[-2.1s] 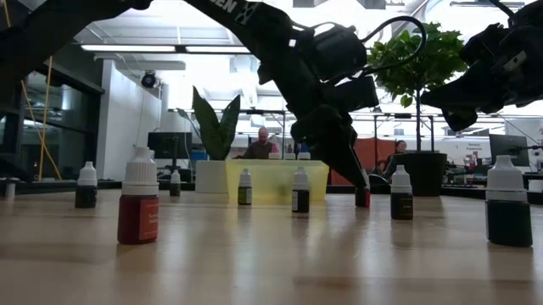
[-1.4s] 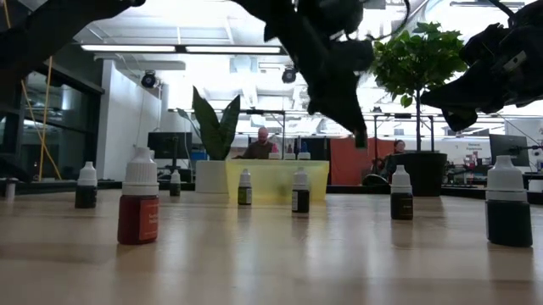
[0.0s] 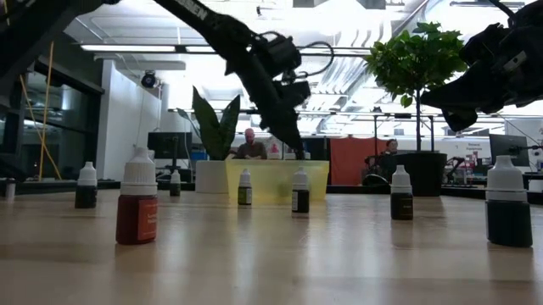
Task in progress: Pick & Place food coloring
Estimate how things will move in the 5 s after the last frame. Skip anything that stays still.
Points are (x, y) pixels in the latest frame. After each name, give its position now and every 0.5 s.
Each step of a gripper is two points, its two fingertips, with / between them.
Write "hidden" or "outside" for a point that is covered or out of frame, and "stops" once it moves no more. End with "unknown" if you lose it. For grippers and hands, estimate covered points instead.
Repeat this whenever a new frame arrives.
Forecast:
red food coloring bottle: (299, 152) (294, 177) (287, 185) stops
robot's left gripper: (300, 151)/(302, 151) (301, 170)/(303, 170) (302, 177)/(304, 177) (301, 177)/(304, 177) (299, 178)/(303, 178) (300, 175)/(304, 175) (299, 162)/(302, 162) (288, 114)/(292, 112) (219, 89)/(224, 80) (173, 100)/(179, 93) (161, 127)/(178, 126)

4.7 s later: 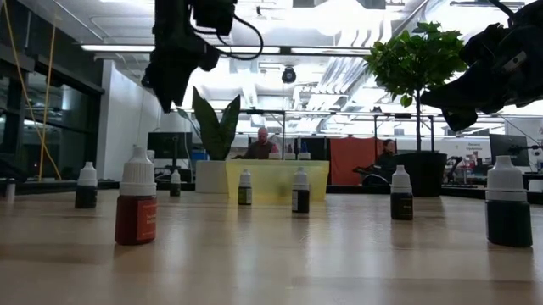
dark green food coloring bottle: (175, 184) (175, 184) (175, 184) (175, 184) (175, 184) (175, 184) (175, 184) (175, 184) (175, 184) (181, 157) (196, 119)
robot's left gripper: (168, 112)/(178, 107) (163, 143)/(181, 144) (165, 164)/(185, 168) (166, 169)/(184, 175) (169, 171)/(181, 175) (165, 178)/(176, 181) (170, 177)/(181, 180) (172, 177)/(178, 179) (175, 178)/(177, 178) (175, 161)/(176, 162) (193, 115)/(195, 114)

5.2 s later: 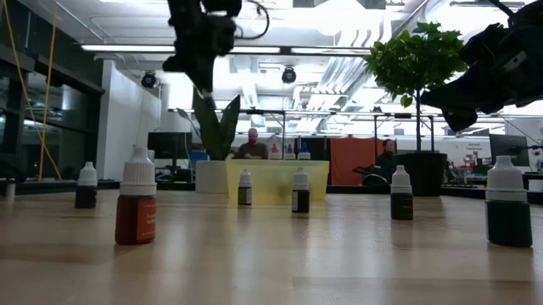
dark green food coloring bottle: (207, 97) (235, 86) (259, 104) (265, 136) (271, 168) (266, 177) (261, 181) stops
robot's left gripper: (206, 94)/(208, 93) (237, 69)/(240, 68) (257, 99)/(260, 98) (269, 144)/(272, 144) (270, 168)/(273, 168) (265, 174)/(269, 174) (256, 177)/(259, 177) (256, 179)/(259, 179) (251, 180)/(264, 182) (256, 172)/(272, 173) (260, 155)/(275, 156)

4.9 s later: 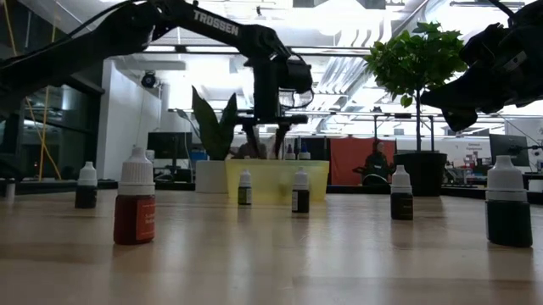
robot's left gripper: (259, 158)/(275, 159) (275, 129)/(290, 127) (280, 90)/(291, 87) (235, 53)/(240, 49) (161, 102)/(169, 99) (110, 132)/(116, 131) (85, 148)/(88, 144) (84, 167)/(87, 166) (85, 172)/(88, 172) (88, 177)/(89, 177) (86, 177)/(86, 177)

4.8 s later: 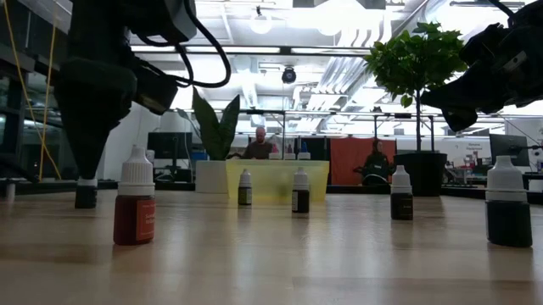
dark blue food coloring bottle: (87, 186) (87, 183) (92, 165) (139, 112) (208, 85) (250, 99) (269, 138) (275, 162) (273, 172) (271, 184) (271, 185)
robot's left gripper: (87, 177)/(88, 177) (87, 177)/(87, 177) (90, 160)/(90, 159) (135, 105)/(136, 103) (205, 76)/(207, 75) (257, 94)/(259, 93) (265, 136)/(268, 136) (272, 153)/(273, 153) (271, 164)/(272, 164) (271, 176)/(271, 176) (270, 176)/(271, 178)

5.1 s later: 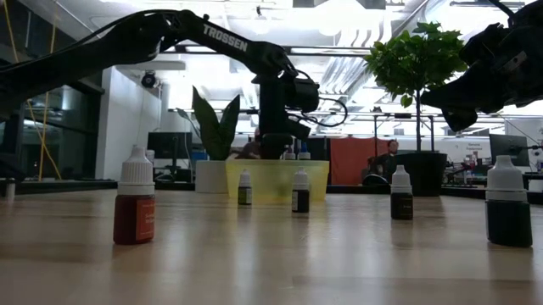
robot's left gripper: (269, 176)/(271, 178) (268, 162)/(270, 165) (275, 120)/(275, 119) (274, 66)/(262, 57) (220, 34)/(198, 15) (117, 54)/(112, 31) (41, 47)/(59, 31) outside outside outside outside

